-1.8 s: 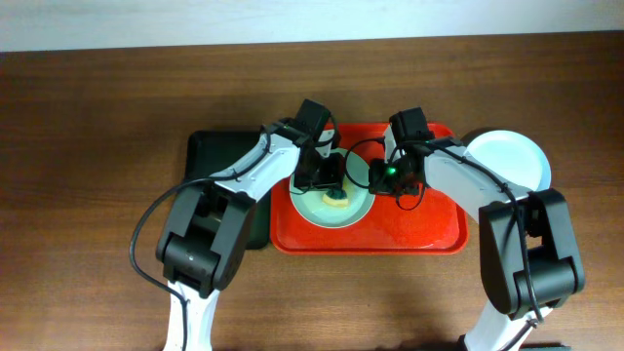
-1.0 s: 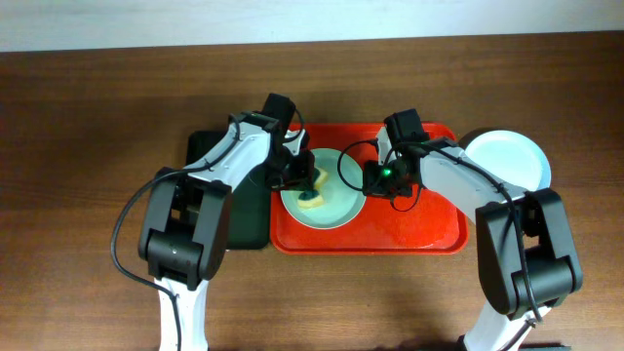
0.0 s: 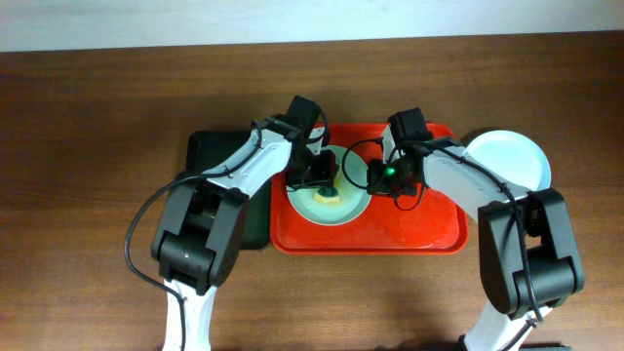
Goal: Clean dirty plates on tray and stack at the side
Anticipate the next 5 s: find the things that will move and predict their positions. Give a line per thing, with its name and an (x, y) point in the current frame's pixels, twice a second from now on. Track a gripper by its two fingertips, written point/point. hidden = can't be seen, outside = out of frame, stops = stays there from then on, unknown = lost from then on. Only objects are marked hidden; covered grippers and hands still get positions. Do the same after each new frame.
green and yellow sponge: (329, 185) (316, 189) (321, 189) (326, 187) (313, 188) (305, 189) (321, 190) (323, 188) (315, 181) (289, 153) (227, 177)
robot's left gripper: (330, 184)/(330, 184) (313, 189)/(313, 189) (323, 187)/(323, 187) (330, 174)/(330, 174) (310, 174)/(310, 174) (310, 189)/(310, 189) (332, 189)/(332, 189) (322, 183)/(322, 183) (316, 182)/(316, 182) (281, 140)/(281, 140) (226, 171)/(226, 171)

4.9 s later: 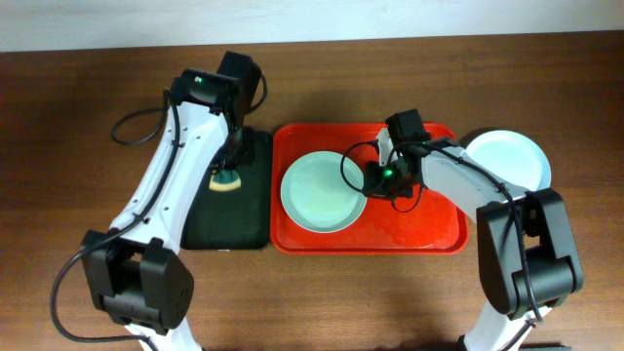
pale green plate: (324, 192) (324, 192) (324, 192) (324, 192) (324, 192) (324, 192) (324, 192) (324, 193) (336, 179) (345, 146) (255, 163)
green and yellow sponge: (226, 172) (231, 200) stops
robot's left gripper: (225, 164)/(225, 164) (231, 201)/(231, 201) (214, 197)/(214, 197) (226, 197)/(226, 197) (220, 197)/(232, 197) (151, 140)/(200, 129) (116, 147)/(166, 128) stops
robot's right gripper: (364, 191)/(364, 191) (364, 191)/(365, 191) (364, 191)/(365, 191) (364, 191)/(365, 191) (364, 191)/(365, 191) (362, 191)/(366, 191) (362, 189)/(371, 190) (363, 191)/(363, 191) (366, 190)/(367, 190) (388, 148)/(388, 148) (299, 155)/(299, 155)

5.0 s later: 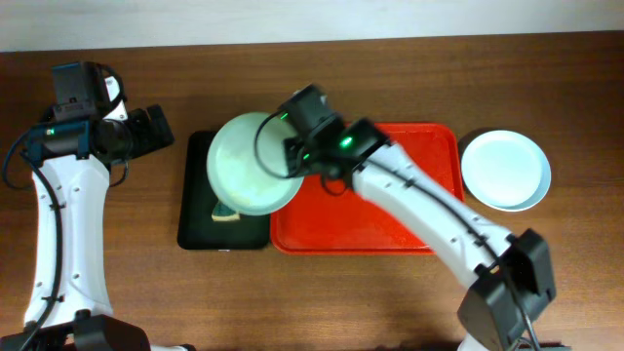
pale green plate: (255, 163) (256, 166) (251, 158) (236, 141) (228, 133) (229, 134) (231, 134) (242, 137) (253, 139) (268, 152) (354, 135)
robot's right gripper: (299, 155)/(299, 155) (289, 159)/(290, 159) (293, 142)/(293, 142) (257, 116)/(257, 116) (248, 122)/(248, 122) (248, 122)/(248, 122) (252, 120)/(252, 120) (272, 119)/(272, 119) (277, 130)/(277, 130) (301, 143)/(301, 143) (399, 129)/(399, 129)

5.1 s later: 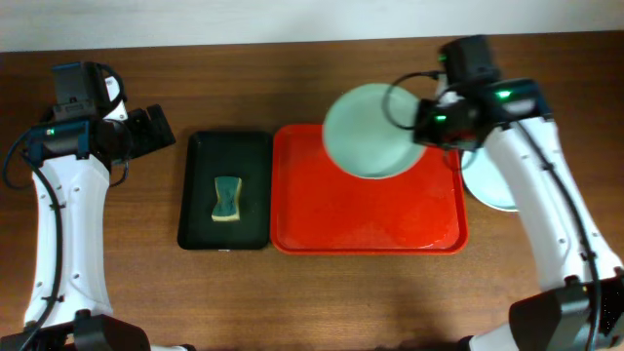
pale green plate: (374, 131) (482, 154) (499, 163) (516, 172) (504, 170) stops
robot's right gripper: (428, 134)/(428, 134) (530, 172)/(531, 172) (549, 204)/(549, 204) (551, 201)/(551, 201) (537, 186)/(559, 216) (438, 175)/(477, 186) (402, 189)/(443, 187) (403, 189)/(444, 186) (403, 189)/(444, 186) (420, 166)/(468, 158) (456, 214)/(519, 197)

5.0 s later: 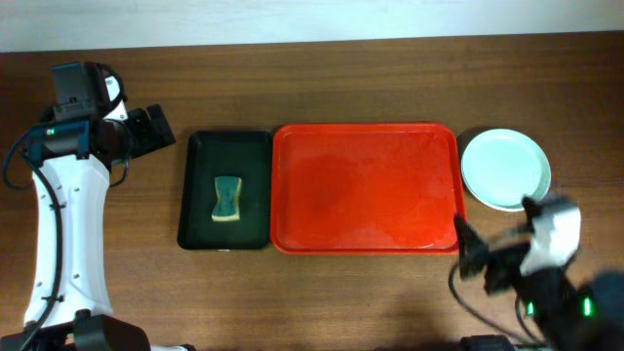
robot's left gripper: (116, 147)/(166, 128) (116, 147)/(166, 128) (116, 147)/(166, 128) (116, 147)/(166, 128) (116, 147)/(166, 128) (116, 147)/(166, 128) (116, 147)/(166, 128) (116, 147)/(166, 128) (110, 138)/(175, 125) (32, 271)/(123, 266) outside
robot's right gripper: (456, 214)/(519, 197) (447, 223)/(507, 208) (459, 211)/(529, 194) (443, 207)/(505, 192) (437, 208)/(490, 202) (440, 211)/(491, 210) stops

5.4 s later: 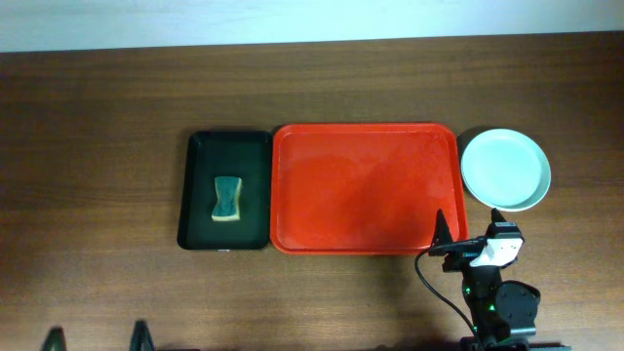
robot's left gripper: (61, 323)/(140, 315) (57, 242)/(138, 245) (125, 212)/(186, 212) (157, 224)/(208, 219) (159, 223)/(212, 222) stops

